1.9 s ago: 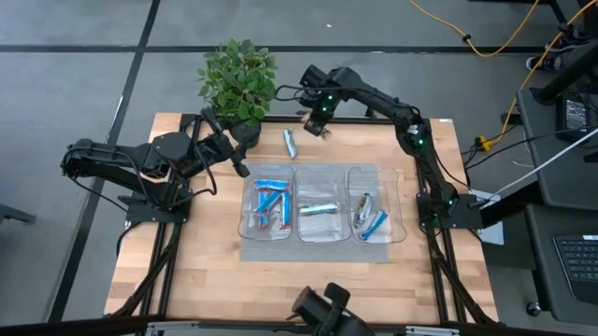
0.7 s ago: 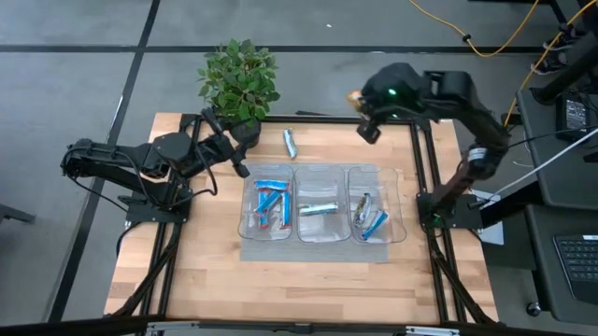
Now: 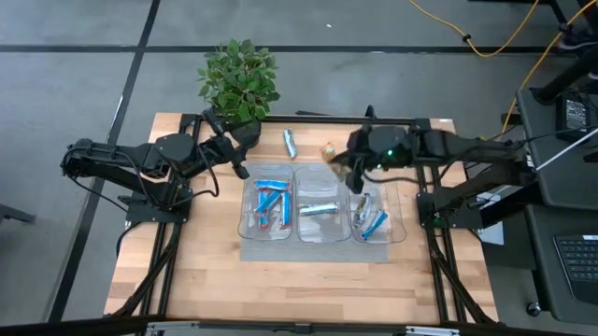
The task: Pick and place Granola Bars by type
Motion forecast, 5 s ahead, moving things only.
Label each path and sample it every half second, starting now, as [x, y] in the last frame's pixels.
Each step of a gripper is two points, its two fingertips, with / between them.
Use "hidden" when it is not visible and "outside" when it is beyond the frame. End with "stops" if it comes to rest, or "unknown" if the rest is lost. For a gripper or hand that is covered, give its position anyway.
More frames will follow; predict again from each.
blue and orange granola bar: [335, 162] [327, 188] [318, 210] [316, 214] [317, 214] [319, 216] [320, 220] stops
robot's left gripper: [254, 122]/[260, 133] [254, 123]/[260, 134] [254, 124]/[260, 135] [257, 127]/[262, 138] [257, 128]/[262, 139] [257, 128]/[262, 139] [257, 128]/[262, 139] [257, 128]/[262, 139] [256, 127]/[261, 138] [244, 115]/[251, 125] [239, 111]/[247, 120]
robot's right gripper: [333, 161]/[333, 160] [323, 185]/[323, 184] [317, 210]/[317, 210] [315, 214]/[314, 214] [322, 216]/[322, 216] [321, 217]/[320, 214] [314, 210]/[313, 204] [308, 180]/[309, 173] [310, 147]/[311, 141] [306, 121]/[309, 109] [284, 114]/[289, 103]

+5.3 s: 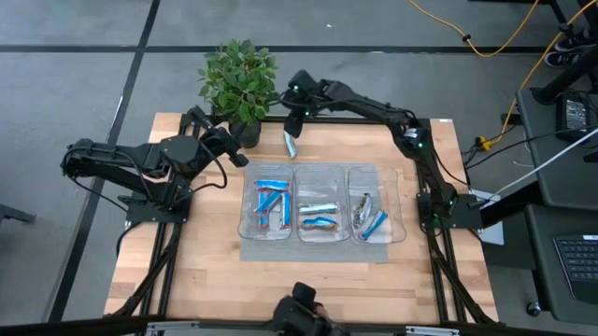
blue and silver granola bar: [291, 143] [291, 143] [291, 143] [291, 143] [291, 143] [292, 141] [296, 134] [304, 127] [317, 117] [328, 115] [330, 146]
robot's right gripper: [284, 126]/[289, 116] [290, 144]/[295, 135] [288, 149]/[293, 141] [288, 149]/[294, 141] [291, 152]/[297, 145] [294, 149]/[297, 144] [295, 141]/[296, 141] [306, 131]/[306, 131] [320, 120]/[320, 120] [331, 120]/[331, 120] [339, 146]/[339, 146]

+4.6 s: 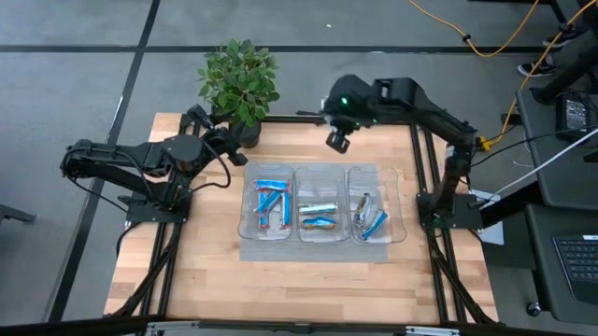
blue and silver granola bar: [330, 115] [330, 154] [335, 177] [333, 178] [325, 180] [319, 188] [317, 195] stops
robot's left gripper: [238, 110]/[245, 119] [238, 112]/[245, 122] [239, 113]/[246, 123] [239, 114]/[246, 123] [238, 116]/[246, 125] [238, 116]/[246, 125] [238, 117]/[245, 126] [238, 117]/[245, 127] [239, 118]/[246, 127] [228, 114]/[237, 123] [201, 134]/[205, 142]
robot's right gripper: [332, 123]/[332, 123] [338, 156]/[338, 156] [337, 187]/[337, 187] [341, 180]/[341, 180] [329, 182]/[329, 182] [322, 195]/[322, 195] [320, 200]/[320, 200] [320, 202]/[320, 201] [319, 193]/[319, 186] [349, 170]/[352, 161] [392, 164]/[396, 155]

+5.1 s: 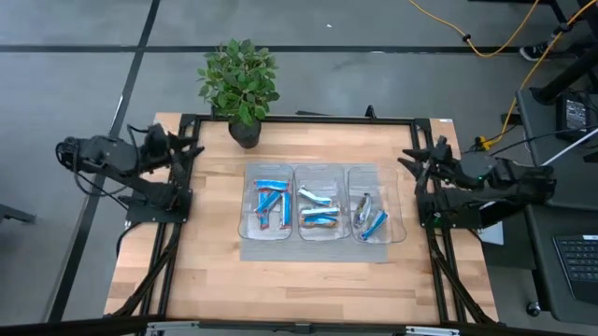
robot's left gripper: [201, 139]/[205, 147] [225, 184]/[222, 191] [236, 186]/[233, 192] [238, 178]/[238, 186] stops
robot's right gripper: [397, 160]/[401, 152] [402, 156]/[406, 149] [402, 156]/[406, 149] [401, 157]/[406, 150] [401, 159]/[405, 151] [395, 166]/[398, 157] [381, 206]/[378, 197] [378, 208]/[376, 198] stops

